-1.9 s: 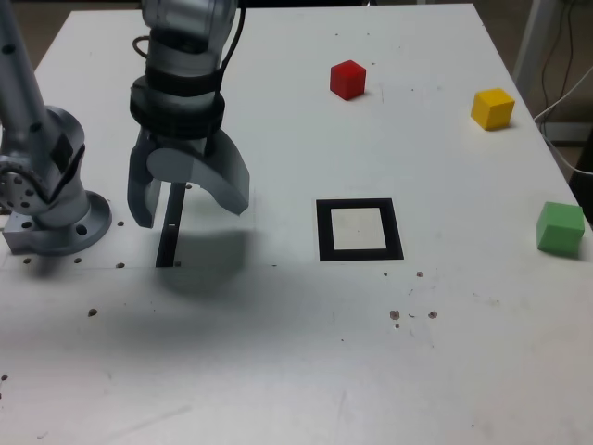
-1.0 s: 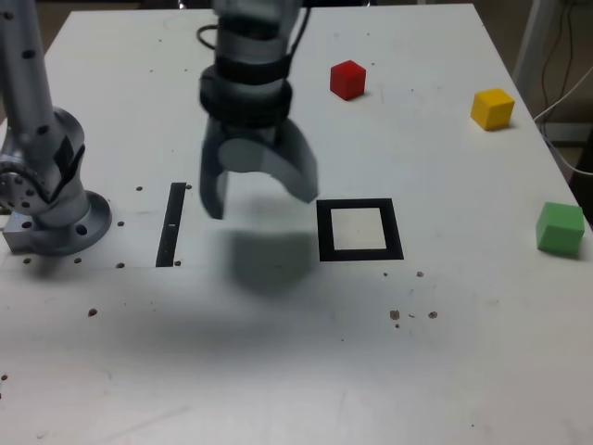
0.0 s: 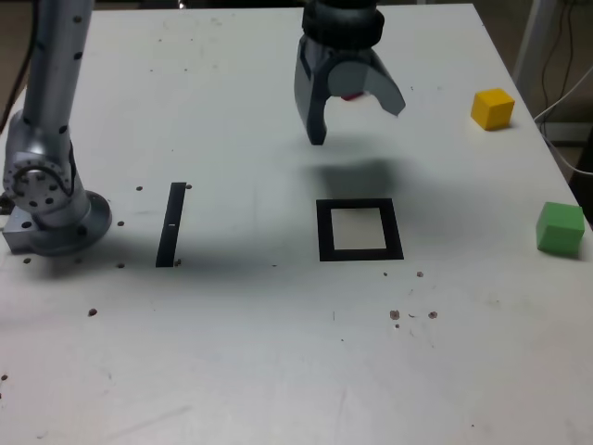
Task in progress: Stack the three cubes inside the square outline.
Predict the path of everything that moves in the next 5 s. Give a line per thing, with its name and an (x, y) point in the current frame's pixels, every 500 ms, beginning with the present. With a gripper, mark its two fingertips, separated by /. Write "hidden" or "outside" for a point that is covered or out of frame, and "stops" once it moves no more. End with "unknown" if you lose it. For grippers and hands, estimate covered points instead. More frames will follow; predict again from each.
red cube: (348, 80) (348, 80) (348, 80) (348, 80) (348, 80) (346, 81) (345, 82) (342, 87) (337, 115) (340, 153) (347, 186)
gripper: (388, 133)/(318, 134) (377, 100)/(316, 106) (380, 77)/(326, 85) (373, 83)/(325, 90) (360, 95)/(332, 99) (352, 96)/(335, 99) (353, 97)/(336, 99) (354, 99)/(335, 100) (349, 132)/(326, 132) (349, 184)/(323, 182) (358, 213)/(331, 209)

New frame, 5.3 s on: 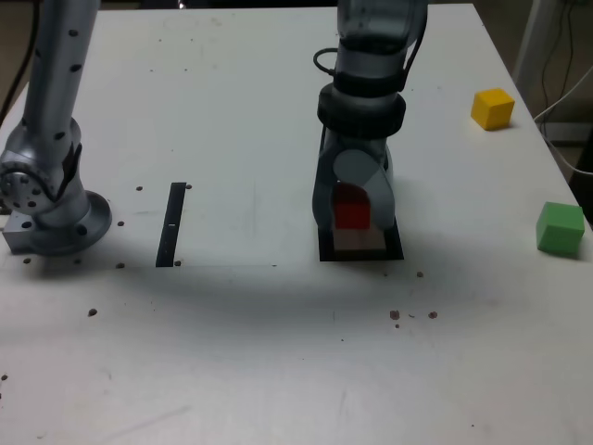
red cube: (351, 206) (355, 215) stops
gripper: (365, 227)/(339, 223) (416, 241)/(339, 228) (407, 233)/(327, 221) (404, 164)/(326, 161) (446, 128)/(373, 127) (497, 121)/(428, 126) (518, 110)/(453, 123) (526, 103)/(464, 121) (532, 108)/(482, 126) (507, 115)/(488, 122) (505, 112)/(487, 119)

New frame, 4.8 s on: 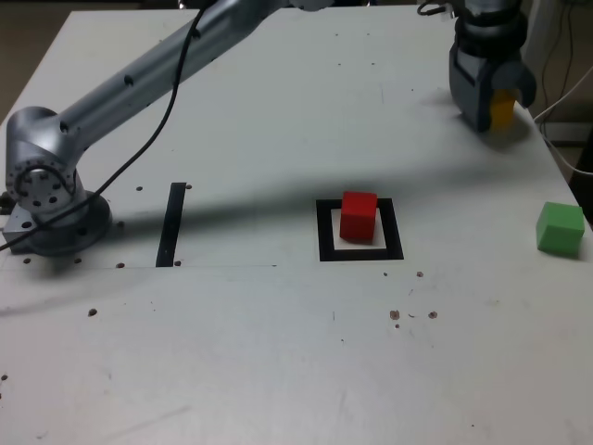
yellow cube: (496, 108) (469, 105) (443, 102) (398, 108) (344, 151) (361, 173) (364, 182) (361, 186) stops
gripper: (505, 115)/(487, 122) (503, 103)/(484, 109) (467, 103)/(444, 105) (411, 119)/(385, 119) (353, 167)/(326, 166) (379, 183)/(352, 182) (378, 193)/(353, 192) (423, 198)/(340, 193) (419, 176)/(334, 175) (466, 112)/(374, 119) (573, 155)/(477, 160)

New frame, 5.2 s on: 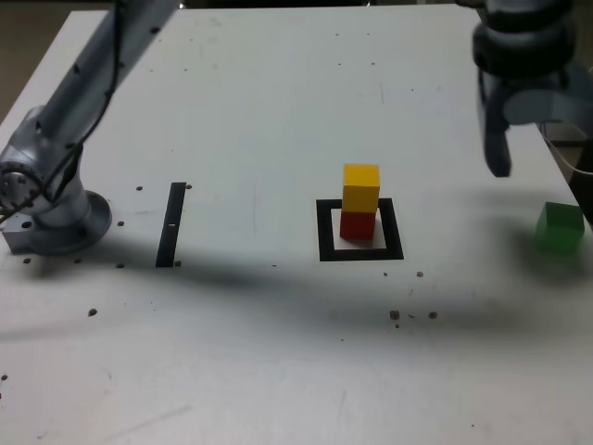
green cube: (560, 228) (560, 228) (561, 229) (562, 229) (556, 228) (537, 207) (474, 160) (396, 137) (367, 149) (367, 160) (368, 162)
gripper: outside/(511, 163) outside/(526, 209) outside/(539, 240) (577, 243)/(547, 244) (573, 241)/(543, 241) (565, 219)/(534, 220) (493, 162)/(463, 162) (403, 142)/(374, 142) (386, 161)/(357, 161) (385, 170)/(356, 170) (433, 171)/(344, 168)

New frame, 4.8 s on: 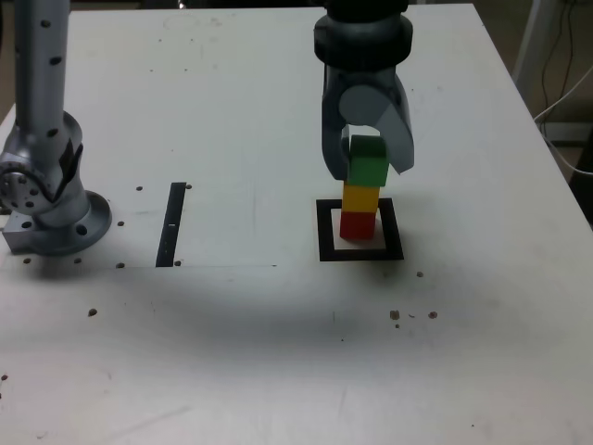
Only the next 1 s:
gripper: (436, 169)/(348, 167) (431, 163)/(342, 162) (383, 135)/(294, 139)

